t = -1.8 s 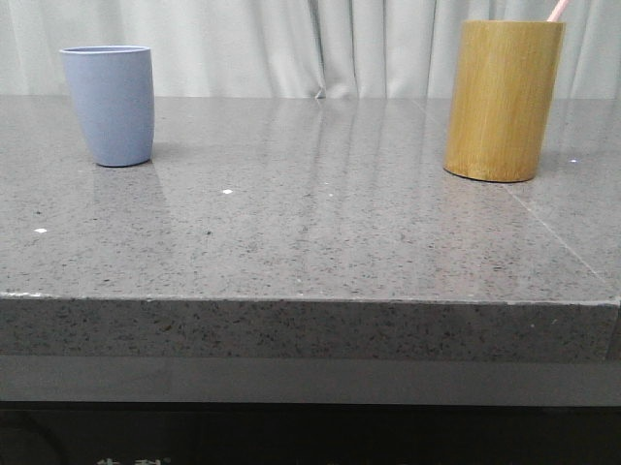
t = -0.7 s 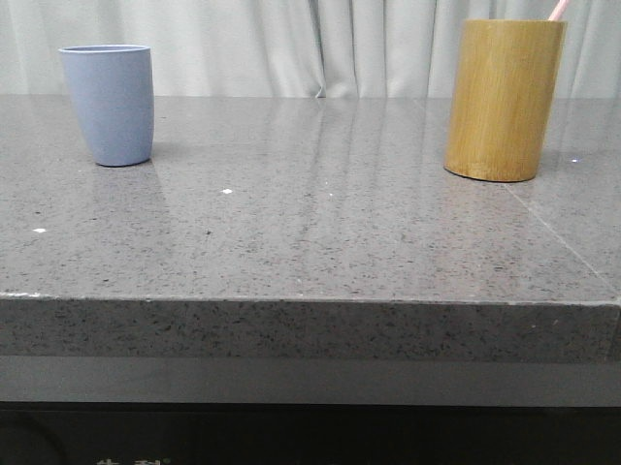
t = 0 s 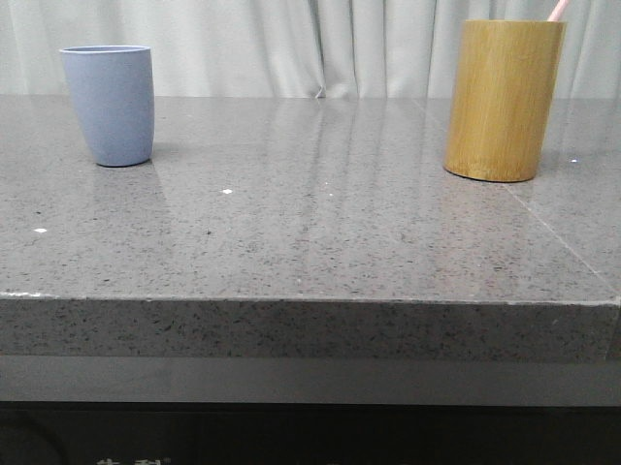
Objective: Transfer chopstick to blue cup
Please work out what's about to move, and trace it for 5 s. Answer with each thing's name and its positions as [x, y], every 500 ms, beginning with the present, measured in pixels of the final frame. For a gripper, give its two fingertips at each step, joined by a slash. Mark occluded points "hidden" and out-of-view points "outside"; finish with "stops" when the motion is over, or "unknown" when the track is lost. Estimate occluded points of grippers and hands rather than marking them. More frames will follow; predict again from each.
blue cup: [110, 105] [110, 105] [110, 105] [110, 105] [110, 105] [110, 105] [110, 105] [112, 104] [210, 78] [281, 109] [289, 115]
black left gripper: outside outside outside outside outside [42, 54]/[111, 54] [57, 65]/[99, 63] [68, 68]/[87, 66] [163, 33]/[183, 31] [237, 65]/[258, 64] [241, 75]/[280, 71]

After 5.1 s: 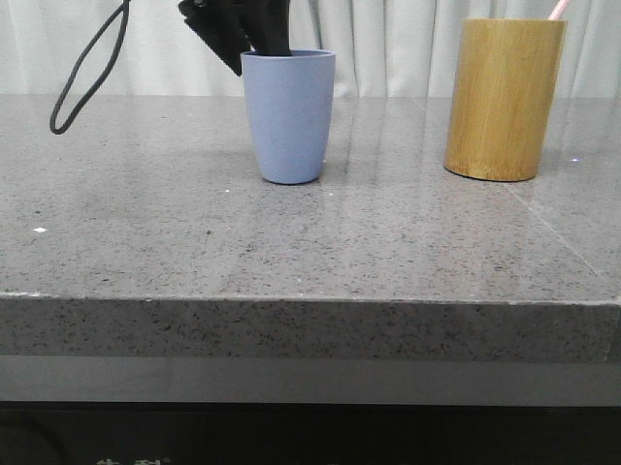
pink chopstick: [525, 66] [525, 66] [525, 66] [525, 66] [525, 66] [524, 64] [512, 16] [378, 3] [292, 20] [280, 54] [276, 69]

